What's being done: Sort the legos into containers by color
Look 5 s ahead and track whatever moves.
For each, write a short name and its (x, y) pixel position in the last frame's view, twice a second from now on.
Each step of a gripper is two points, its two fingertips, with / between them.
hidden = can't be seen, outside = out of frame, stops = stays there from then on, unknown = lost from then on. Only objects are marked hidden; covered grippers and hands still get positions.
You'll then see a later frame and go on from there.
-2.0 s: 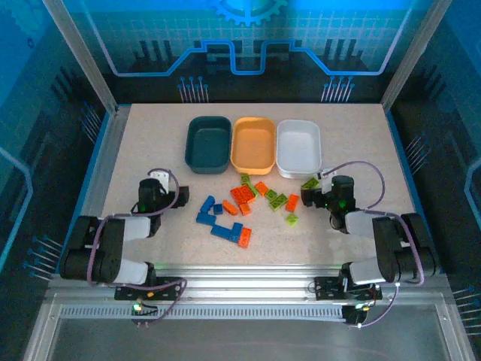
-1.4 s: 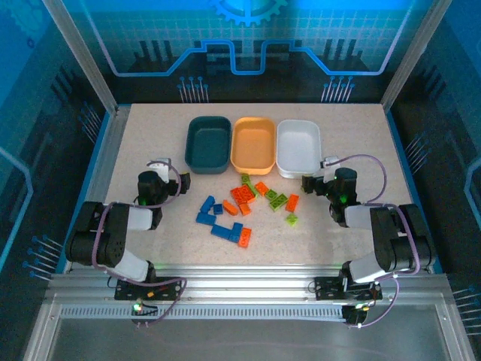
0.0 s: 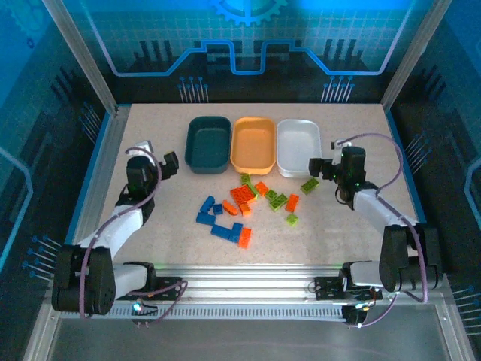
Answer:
small green lego brick: (292, 220) (292, 220) (292, 220) (292, 220) (292, 220) (292, 220) (292, 220) (293, 209) (296, 184) (298, 159) (293, 158)
robot's left gripper: (143, 160)/(169, 154) (148, 155)/(171, 140) (186, 185)/(212, 177) (184, 207)/(208, 199) (183, 218)/(207, 210) (183, 218)/(208, 211) (180, 217)/(205, 210) (181, 218)/(205, 210) (182, 217)/(206, 208) (184, 216)/(208, 207) (182, 221)/(206, 212)
robot's right gripper: (315, 161)/(341, 161) (316, 150)/(340, 157) (298, 197)/(317, 201) (299, 231)/(315, 241) (292, 225)/(307, 236) (282, 218)/(297, 227) (283, 217)/(297, 225) (288, 220)/(298, 225) (294, 219)/(301, 223) (293, 158)/(300, 162) (287, 158)/(295, 162)

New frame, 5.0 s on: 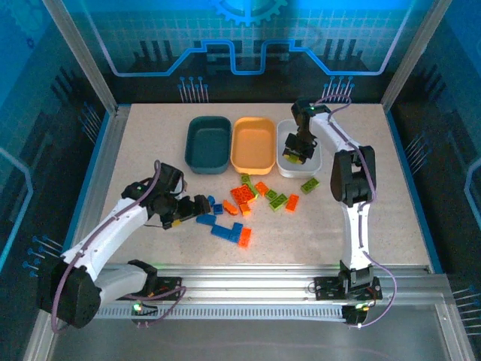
long blue lego brick: (207, 205) (207, 205) (207, 205) (207, 205) (203, 205) (203, 195) (202, 160) (209, 148) (214, 149) stops
robot's left gripper: (182, 221)/(206, 212) (184, 213)/(208, 207) (190, 208)/(207, 206) (197, 204)/(211, 203) (200, 207)/(208, 206) (199, 202)/(207, 201) (199, 162)/(206, 161) (205, 147)/(214, 145) (202, 147)/(216, 144) (182, 166)/(201, 162) (177, 199)/(197, 194)
robot's right gripper: (288, 158)/(295, 162) (287, 155)/(300, 161) (276, 196)/(292, 199) (280, 200)/(296, 203) (279, 200)/(294, 203) (277, 199)/(292, 202) (275, 197)/(290, 200) (278, 203)/(293, 205) (284, 201)/(300, 204) (304, 196)/(322, 204) (301, 191)/(318, 199)

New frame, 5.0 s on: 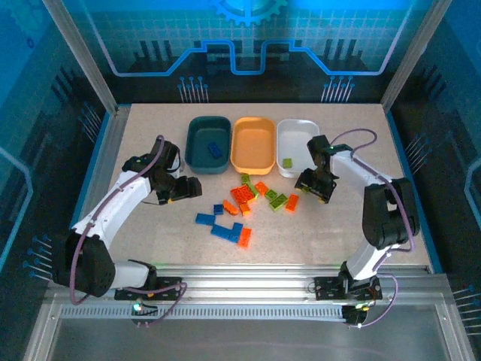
long green lego brick: (310, 185) (311, 186) (314, 192) (314, 192) (315, 191) (322, 180) (312, 170) (299, 161) stops
robot's left gripper: (177, 199)/(197, 194) (177, 197)/(198, 192) (179, 196)/(199, 192) (179, 196)/(200, 191) (179, 197)/(200, 191) (180, 200)/(201, 194) (181, 201)/(204, 194) (180, 204)/(203, 197) (180, 204)/(203, 197) (180, 208)/(204, 200) (181, 213)/(205, 205)
robot's right gripper: (301, 190)/(318, 199) (309, 187)/(325, 197) (317, 192)/(332, 200) (310, 193)/(324, 200) (311, 193)/(317, 196) (320, 190)/(325, 192) (302, 151)/(307, 153) (294, 162)/(298, 164) (292, 156)/(303, 160) (285, 158)/(299, 161) (283, 216)/(298, 219)

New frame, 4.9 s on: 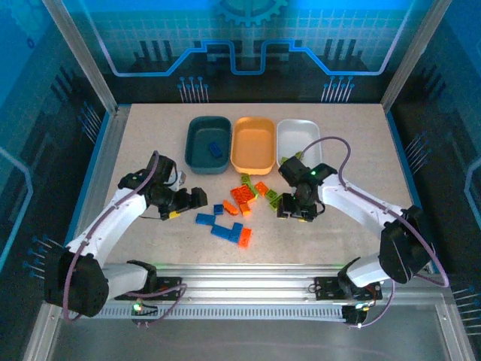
long orange lego brick: hidden (292, 202) (292, 203) (299, 208) (292, 200) (276, 183) (260, 165) (253, 159) stops
robot's left gripper: (181, 213)/(204, 204) (181, 215)/(205, 206) (181, 215)/(205, 207) (182, 215)/(205, 207) (182, 215)/(206, 206) (184, 216)/(207, 206) (182, 220)/(205, 210) (182, 221)/(206, 211) (189, 218)/(214, 215) (191, 215)/(216, 215) (196, 215)/(215, 216)
robot's right gripper: (283, 216)/(298, 218) (285, 211)/(299, 215) (284, 204)/(297, 207) (293, 207)/(302, 210) (294, 203)/(301, 204) (260, 157)/(266, 159) (248, 158)/(255, 160) (246, 159)/(257, 161) (252, 153)/(265, 157) (267, 185)/(282, 188) (268, 186)/(282, 190)

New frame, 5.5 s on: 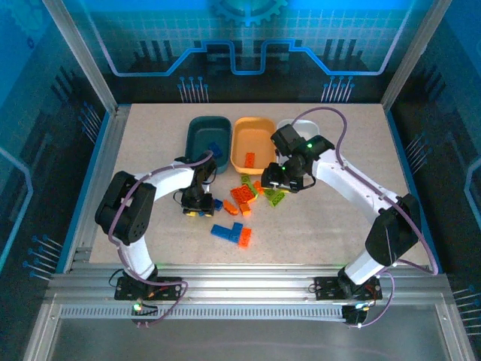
long blue lego brick: (201, 208) (200, 207) (197, 207) (192, 204) (201, 170) (206, 150) (206, 156) stops
long green lego brick: (277, 198) (277, 198) (277, 198) (277, 198) (277, 198) (277, 198) hidden (278, 197) (281, 200) (280, 196) (287, 173)
robot's left gripper: (196, 215)/(208, 216) (194, 215)/(211, 215) (193, 213)/(206, 211) (189, 210)/(197, 209) (197, 160)/(204, 159) (206, 152)/(214, 150) (203, 152)/(217, 150) (188, 160)/(205, 157) (186, 179)/(203, 175) (183, 188)/(200, 185) (181, 193)/(199, 190)
robot's right gripper: (266, 186)/(281, 189) (266, 189)/(280, 192) (266, 191)/(281, 194) (265, 191)/(280, 194) (269, 198)/(283, 201) (280, 214)/(294, 216) (272, 200)/(286, 204) (267, 187)/(280, 191) (277, 202)/(289, 204) (281, 204)/(286, 205) (282, 173)/(287, 175)

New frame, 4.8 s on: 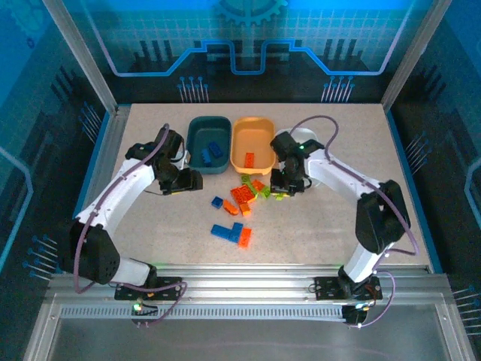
long green lego brick: (280, 193) (292, 156) (290, 151) (286, 149) (286, 149) (286, 146) stops
small blue lego brick: (217, 202) (217, 202) (217, 202) (217, 202) hidden (217, 202) (216, 201) (215, 200) (212, 202) (205, 183) (198, 156)
robot's left gripper: (181, 191)/(199, 188) (185, 201)/(202, 197) (192, 216)/(210, 209) (197, 216)/(215, 209) (204, 215)/(220, 209) (209, 210)/(224, 206) (212, 203)/(227, 201) (207, 203)/(222, 201) (207, 203)/(217, 201) (203, 203)/(211, 202) (198, 146)/(206, 143)
robot's right gripper: (276, 193)/(281, 194) (290, 155)/(295, 157) (287, 150)/(295, 153) (291, 164)/(301, 168) (294, 203)/(302, 205) (293, 190)/(300, 192) (292, 186)/(299, 189) (292, 187)/(300, 189) (288, 189)/(296, 191) (288, 186)/(296, 188) (288, 179)/(297, 181)

